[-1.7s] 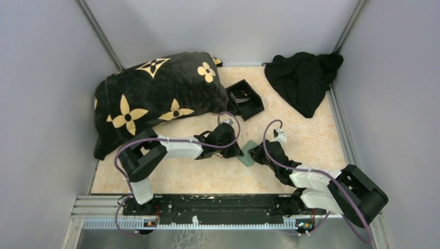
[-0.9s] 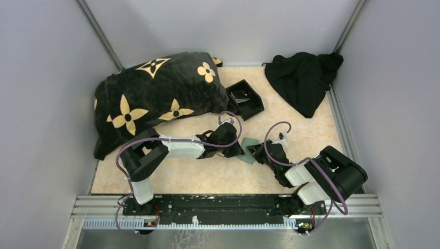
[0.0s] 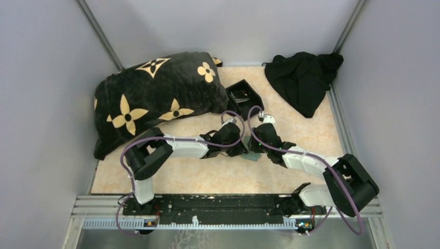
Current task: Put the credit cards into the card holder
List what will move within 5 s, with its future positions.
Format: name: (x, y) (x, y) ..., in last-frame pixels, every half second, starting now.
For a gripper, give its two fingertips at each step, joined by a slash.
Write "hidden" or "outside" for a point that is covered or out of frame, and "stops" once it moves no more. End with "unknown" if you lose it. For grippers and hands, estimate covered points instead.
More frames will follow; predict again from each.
robot's right gripper: (249, 143)/(254, 143) (249, 134)/(254, 134) (256, 143)/(261, 143) (255, 146)/(260, 145) (253, 148)/(259, 147) (256, 147)/(258, 147) (257, 147)/(257, 147) (253, 147)/(254, 147) (253, 147)/(253, 147) (252, 148)/(252, 148) (254, 150)/(254, 150)

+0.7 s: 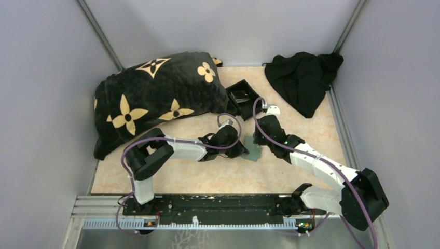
robot's right gripper: (254, 134)/(260, 134) (255, 143)/(261, 143) (254, 146)/(260, 145) (254, 148)/(259, 147) (257, 147)/(257, 147) (256, 147)/(256, 147) stops

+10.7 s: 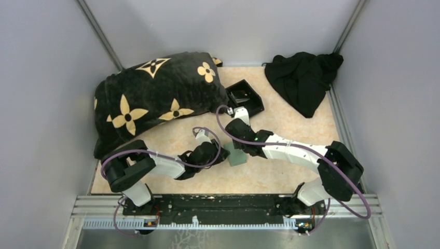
robot's right gripper: (237, 139)/(244, 138) (236, 146)/(242, 144) (237, 148)/(243, 146) (239, 149)/(242, 148) (240, 149)/(242, 148) stops

